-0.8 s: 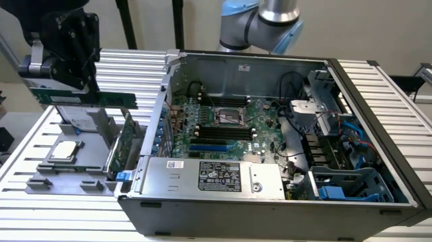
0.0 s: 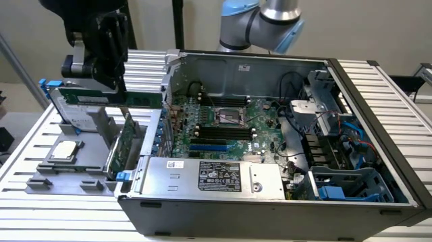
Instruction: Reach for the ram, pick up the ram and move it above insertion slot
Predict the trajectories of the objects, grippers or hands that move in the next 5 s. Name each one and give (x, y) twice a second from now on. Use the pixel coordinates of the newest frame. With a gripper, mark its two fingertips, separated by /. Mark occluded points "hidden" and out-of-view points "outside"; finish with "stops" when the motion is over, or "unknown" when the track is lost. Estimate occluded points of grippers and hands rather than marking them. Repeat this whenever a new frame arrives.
green RAM stick: (111, 98) (128, 98) (146, 99) (163, 99) (175, 96) (187, 94) (199, 91) (211, 89) (218, 87) (224, 86) (229, 85)
gripper: (132, 96)/(132, 98) (149, 96)/(149, 98) (166, 97)/(166, 99) (183, 96)/(183, 98) (198, 95)/(198, 96) (209, 92)/(209, 94) (218, 90)/(219, 91) (226, 88)/(226, 89) (233, 86)/(234, 88) (240, 85)/(241, 87) (245, 84)/(245, 85)

